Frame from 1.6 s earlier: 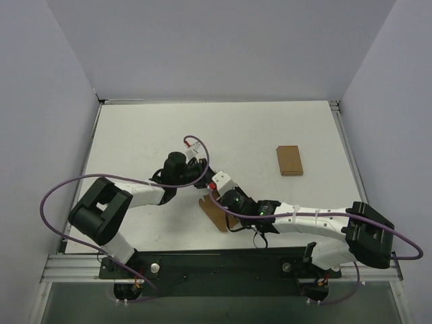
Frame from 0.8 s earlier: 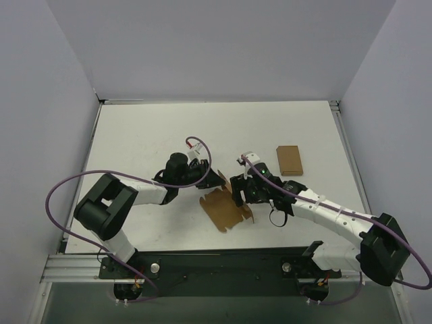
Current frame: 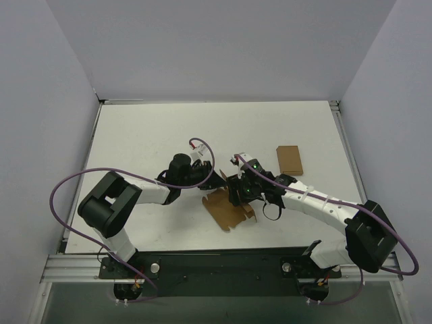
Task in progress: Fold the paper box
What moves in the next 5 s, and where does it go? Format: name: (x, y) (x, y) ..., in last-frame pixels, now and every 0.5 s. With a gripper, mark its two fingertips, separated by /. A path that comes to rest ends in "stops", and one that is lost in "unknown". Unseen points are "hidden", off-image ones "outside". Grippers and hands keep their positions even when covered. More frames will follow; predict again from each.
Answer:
robot's left gripper: (224, 183)/(226, 183) (225, 182)/(227, 182) (214, 179)/(223, 178) (193, 161)/(203, 161) (207, 167)/(217, 169) (208, 183)/(216, 185) (212, 184)/(218, 189) (209, 188)/(216, 193) (210, 190)/(217, 196) (214, 192)/(220, 198) (215, 188)/(221, 194)

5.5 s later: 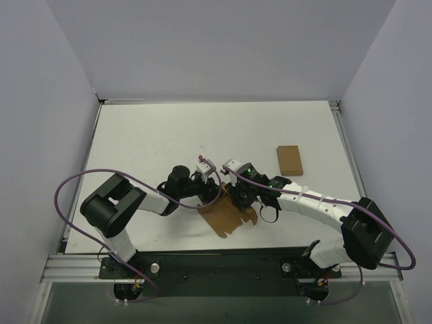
unfolded brown cardboard box: (227, 211) (227, 211) (228, 210) (228, 207) (228, 205) (227, 204) (226, 202) (223, 201) (221, 200) stops
robot's left gripper: (219, 186)/(223, 192) (222, 187)/(225, 190) (224, 186)/(225, 188) (224, 183)/(226, 184) (223, 182)/(224, 183) (223, 181)/(224, 181) (221, 180)/(222, 181) (205, 180)/(209, 182) (194, 185)/(205, 189) (191, 187)/(205, 191) (184, 182)/(198, 184)
robot's right gripper: (234, 203)/(239, 198) (234, 203)/(239, 198) (234, 202)/(239, 198) (235, 200)/(240, 195) (233, 198)/(239, 193) (233, 197)/(238, 192) (230, 201)/(241, 192) (233, 201)/(249, 190) (239, 194)/(258, 191) (245, 211)/(259, 208) (249, 200)/(255, 198)

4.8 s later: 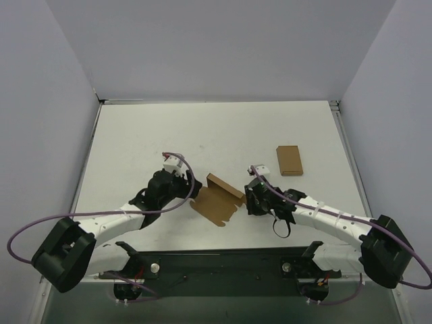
robot's left gripper: (187, 181)/(201, 183) (181, 187)/(195, 189) (186, 177)/(200, 179) (192, 177)/(204, 177) (196, 176)/(205, 176) stops
robot's right gripper: (248, 207)/(256, 205) (248, 189)/(256, 187) (249, 187)/(267, 186) (234, 182)/(247, 184) (230, 182)/(243, 184) (230, 181)/(242, 183) (231, 179)/(241, 181) (233, 178)/(242, 180) (230, 178)/(239, 179) stops

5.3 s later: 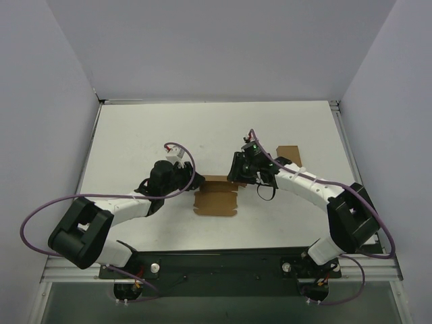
robot's right gripper: (228, 178)/(237, 179) (225, 173)/(233, 175) (229, 175)/(238, 177) (229, 175)/(237, 177) (227, 175)/(236, 177) (226, 175)/(234, 177) (225, 175)/(231, 178) (225, 174)/(228, 177) (226, 176)/(234, 181) (235, 197)/(248, 201) (241, 187)/(256, 188)

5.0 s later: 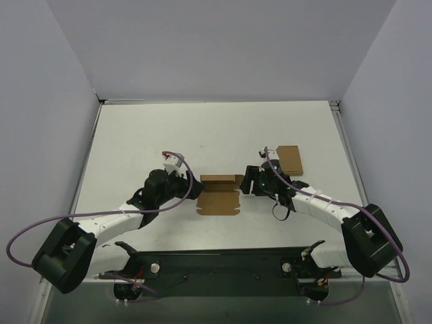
unfolded brown cardboard box: (219, 194) (219, 194) (215, 177) (210, 177) (209, 183) (208, 189) (207, 191) (206, 183) (206, 181) stops
robot's left gripper: (191, 182)/(204, 185) (187, 188)/(200, 192) (187, 183)/(200, 188) (172, 170)/(189, 174) (177, 183)/(192, 184) (187, 188)/(190, 188) (188, 186)/(188, 186) (186, 182)/(186, 182) (186, 181)/(186, 181) stops
robot's right gripper: (241, 186)/(256, 187) (240, 183)/(251, 180) (239, 184)/(241, 183) (237, 183)/(238, 181) (238, 186)/(240, 185) (236, 188)/(240, 184) (237, 187)/(248, 180) (228, 194)/(235, 193) (226, 175)/(232, 176) (225, 167)/(231, 168) (223, 168)/(229, 170)

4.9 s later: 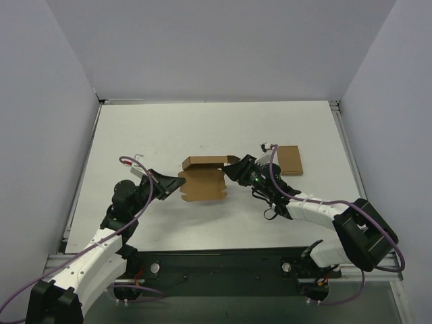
unfolded brown cardboard box: (205, 178) (204, 177) (204, 178) (205, 177) (206, 179) (206, 178) (206, 178) (207, 178) (209, 180) (212, 182) (206, 179)
robot's left gripper: (184, 178)/(184, 178) (183, 178)/(183, 178) (184, 179)/(184, 179) (184, 179)/(184, 179) (186, 180)/(186, 180) (186, 179)/(186, 179) (186, 179)/(186, 179) (187, 180)/(187, 180) (192, 182)/(192, 182) (194, 184)/(194, 184) (187, 182)/(187, 182)
robot's right gripper: (223, 168)/(228, 169) (220, 171)/(225, 172) (219, 166)/(225, 167) (221, 166)/(224, 166) (218, 166)/(222, 166) (222, 165)/(228, 166) (220, 165)/(226, 166) (219, 166)/(222, 167) (221, 167)/(224, 167) (222, 168)/(226, 169) (223, 178)/(236, 175)

